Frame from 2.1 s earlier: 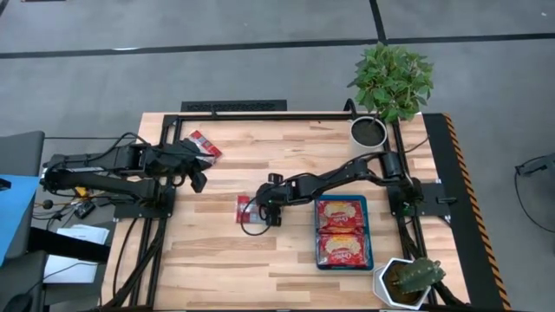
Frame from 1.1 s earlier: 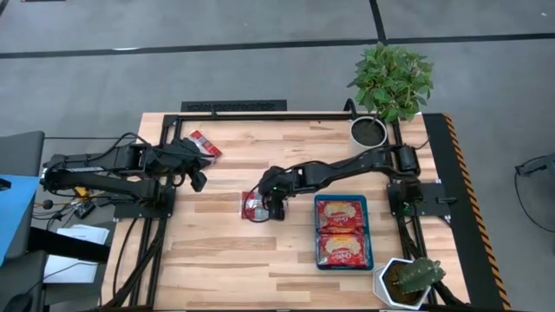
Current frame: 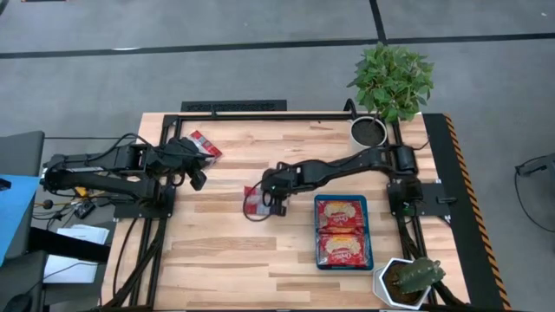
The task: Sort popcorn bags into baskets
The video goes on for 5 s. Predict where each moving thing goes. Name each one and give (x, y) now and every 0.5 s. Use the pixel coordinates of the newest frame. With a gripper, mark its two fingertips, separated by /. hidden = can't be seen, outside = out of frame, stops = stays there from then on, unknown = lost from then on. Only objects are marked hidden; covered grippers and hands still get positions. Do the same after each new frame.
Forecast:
red popcorn bag in clear wrap: (266, 202) (296, 205) (343, 237) (343, 245) stops
red popcorn bag in clear wrap: (200, 151) (200, 151) (200, 151) (200, 151) (200, 151) (201, 152) (237, 178) (250, 187) (252, 189) (256, 191) (258, 192)
robot's left gripper: (207, 158)/(210, 162) (207, 158)/(210, 162) (207, 157)/(210, 161) (207, 157)/(210, 161) (197, 152)/(201, 155) (201, 160)/(201, 160) (246, 186)/(246, 186) (238, 171)/(238, 171) (224, 178)/(224, 178) (234, 186)/(234, 186) (237, 190)/(237, 190)
robot's right gripper: (268, 194)/(268, 194) (297, 195)/(297, 195) (346, 230)/(346, 230) (343, 247)/(345, 239) (312, 211)/(315, 200) (305, 202)/(307, 195) (302, 202)/(304, 196) (273, 192)/(276, 184) (261, 197)/(263, 190) (261, 199)/(265, 188) (261, 195)/(265, 183)

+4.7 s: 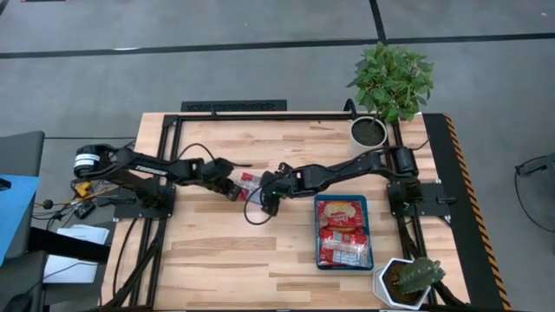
red popcorn bag in clear wrap: (258, 192) (258, 192) (263, 191) (276, 186) (320, 202) (327, 206) (334, 210) (341, 214) stops
robot's left gripper: (236, 188)/(236, 188) (237, 190)/(237, 190) (236, 191)/(236, 191) (235, 192)/(235, 192) (234, 190)/(234, 190) (233, 188)/(233, 188) (234, 187)/(234, 188) (246, 177)/(247, 178) (219, 159)/(218, 163) (215, 170)/(214, 174) (212, 185)/(210, 187)
robot's right gripper: (262, 197)/(267, 185) (261, 197)/(266, 185) (270, 194)/(270, 194) (275, 187)/(276, 187) (320, 197)/(320, 197) (340, 214)/(340, 213) (347, 221)/(347, 215) (343, 217)/(344, 204) (361, 195)/(359, 183) (374, 185)/(370, 175) (368, 208)/(361, 199)

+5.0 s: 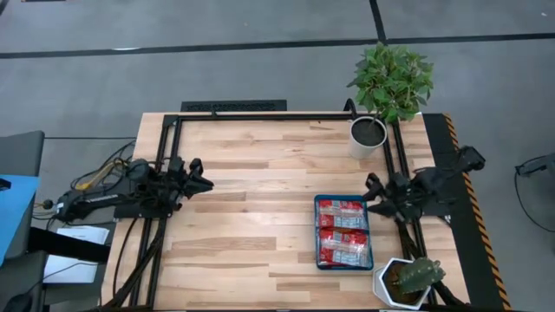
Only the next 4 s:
robot's right gripper: (368, 208)/(361, 199) (353, 184)/(350, 175) (349, 182)/(347, 173) stops

